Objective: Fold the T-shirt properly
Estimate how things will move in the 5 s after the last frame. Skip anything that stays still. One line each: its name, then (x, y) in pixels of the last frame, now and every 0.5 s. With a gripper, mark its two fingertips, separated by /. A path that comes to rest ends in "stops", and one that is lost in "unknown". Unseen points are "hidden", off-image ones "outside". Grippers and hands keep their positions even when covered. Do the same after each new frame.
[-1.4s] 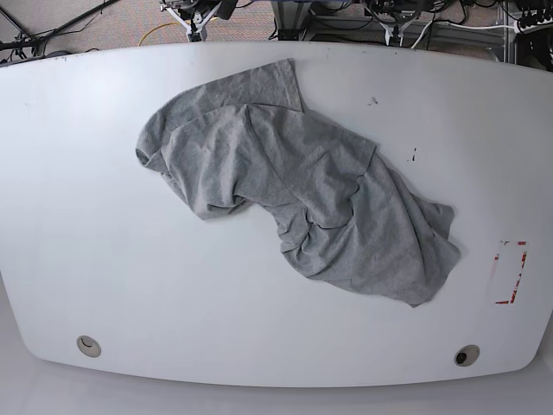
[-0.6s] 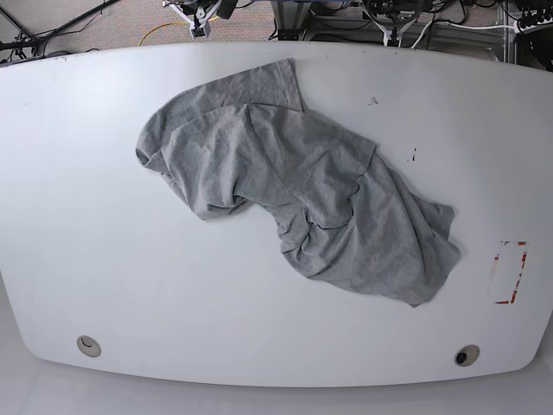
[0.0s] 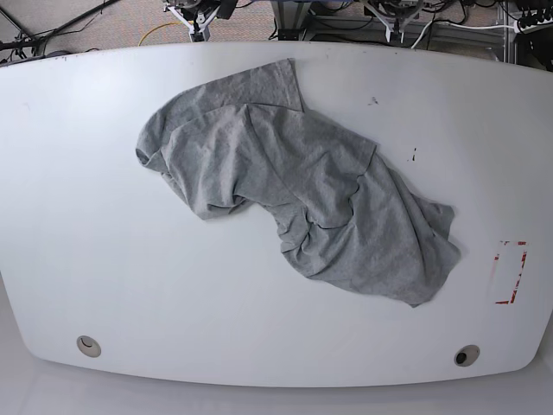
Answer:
robot's left gripper: (398, 14)/(379, 13) outside outside (459, 4)/outside (475, 38)/(441, 31) (480, 63)/(439, 56) (480, 74)/(439, 68) (473, 88)/(432, 83) (473, 97)/(433, 93) (487, 143)/(447, 148) (485, 207)/(448, 217)
robot's right gripper: (220, 14)/(209, 15) (220, 1)/(209, 3) outside outside (190, 16)/(177, 16) (199, 73)/(170, 74) (166, 131)/(137, 125) (151, 142)/(127, 132) (161, 138)/(144, 130) (154, 130)/(153, 129) (154, 117)/(153, 116)

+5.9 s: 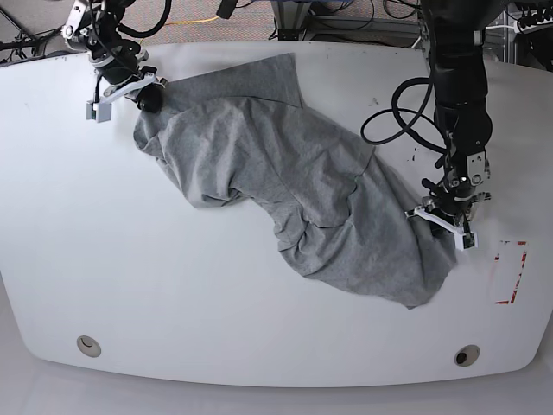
grey T-shirt: (304, 180) (302, 187) (299, 195) (312, 257) (340, 331) (309, 303) (273, 254) (280, 216) (285, 187) (288, 175) (288, 175)
robot's left gripper: (446, 235)/(438, 237) (461, 235)/(461, 235) (497, 270)/(496, 270) (525, 341)/(524, 340) outside (548, 387)/(547, 387) (495, 262)/(494, 262) (474, 161)/(473, 160) (493, 124)/(492, 124) (507, 116)/(479, 108) (526, 146)/(497, 141)
robot's right gripper: (153, 112)/(152, 112) (149, 154)/(148, 153) (130, 217)/(129, 217) (108, 294)/(107, 294) (61, 393)/(60, 393) (57, 351)/(56, 351) (85, 248)/(84, 248) (91, 175)/(90, 175) (99, 132)/(98, 132) (112, 111)/(103, 106) (96, 177)/(80, 168)

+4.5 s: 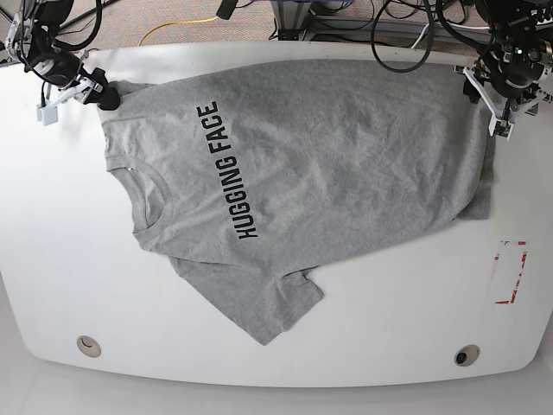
grey T-shirt: (288, 175) (288, 175) (288, 175) (288, 175) (288, 175) (288, 175) (288, 175) (288, 175) (288, 175) (292, 173) (292, 193)
robot's left gripper: (507, 116)/(479, 108) (526, 146)/(497, 141) (551, 187)/(522, 187) (551, 197)/(521, 196) (548, 192)/(519, 191) (548, 188)/(518, 186) (538, 182)/(509, 188) (512, 206)/(483, 217) (489, 217)/(470, 222) (494, 237)/(492, 237) (514, 271)/(513, 271)
robot's right gripper: (112, 111)/(103, 106) (96, 177)/(80, 168) (119, 237)/(98, 227) (166, 276)/(143, 269) (187, 270)/(163, 265) (214, 273)/(190, 270) (203, 269)/(202, 269) (203, 267)/(202, 267) (202, 267)/(201, 267) (196, 275)/(195, 275) (147, 278)/(146, 278)

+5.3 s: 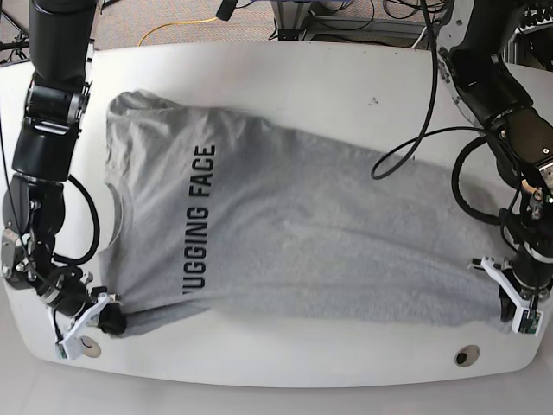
grey T-shirt: (281, 227) (298, 305) (333, 350) (265, 275) (272, 223) (275, 209) stops
robot's left gripper: (513, 329)/(511, 328) outside (539, 412)/(537, 412) (483, 265)/(481, 264) (467, 154)/(466, 153) (473, 190)/(472, 190) (471, 208)/(470, 208) (479, 217)/(454, 207) (480, 210)/(454, 196) (453, 182)/(429, 171) (456, 184)/(432, 174)
robot's right gripper: (121, 331)/(120, 331) outside (46, 410)/(45, 410) (78, 272)/(77, 272) (93, 184)/(92, 184) (101, 169)/(99, 169) (105, 171)/(104, 172) (111, 174)/(86, 175) (103, 154)/(73, 155) (114, 150)/(94, 149) (116, 133)/(92, 132)

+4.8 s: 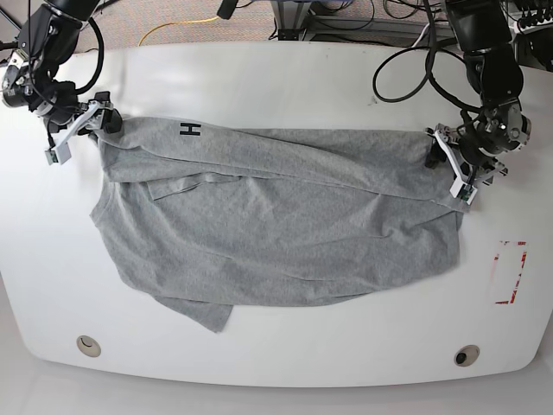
grey T-shirt: (275, 213) (274, 212) (270, 210) (273, 207) (273, 207) (274, 206) (281, 188) (285, 167) stops
robot's left gripper: (456, 184)/(432, 173) (455, 184)/(432, 173) (463, 183)/(440, 171) (465, 182)/(442, 170) (465, 182)/(442, 170) (461, 178)/(442, 168) (463, 151)/(446, 142) (464, 113)/(447, 101) (471, 126)/(445, 108) (472, 135)/(446, 117) (473, 137)/(446, 119)
robot's right gripper: (116, 133)/(91, 133) (111, 141)/(108, 141) (78, 152)/(57, 156) (93, 169)/(67, 177) (104, 156)/(80, 160) (120, 133)/(105, 133) (105, 117)/(98, 118) (104, 97)/(90, 100) (139, 124)/(105, 136) (185, 141)/(153, 158) (203, 134)/(181, 148)

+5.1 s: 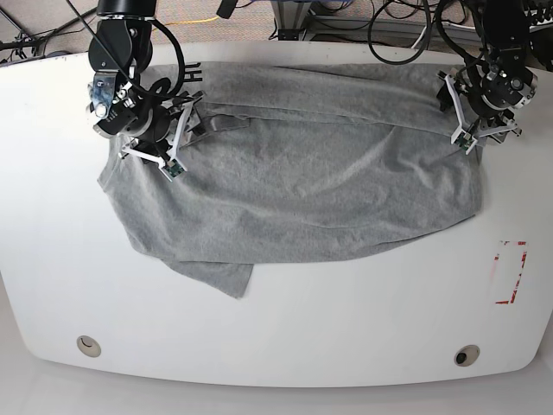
robot's left gripper: (473, 137)/(447, 119) (473, 137)/(447, 119) (473, 137)/(447, 119) (473, 136)/(446, 118) (473, 136)/(446, 118) (472, 135)/(446, 117) (472, 135)/(446, 117) (468, 132)/(442, 115) (468, 132)/(443, 116) (475, 134)/(449, 116) (488, 165)/(459, 149)
robot's right gripper: (202, 135)/(180, 149) (201, 136)/(190, 142) (193, 144)/(192, 145) (189, 166)/(188, 167) (189, 184)/(188, 185) (204, 189)/(189, 197) (162, 165)/(135, 177) (172, 139)/(164, 142) (124, 137)/(116, 140) (133, 176)/(113, 180) (133, 245)/(109, 245)

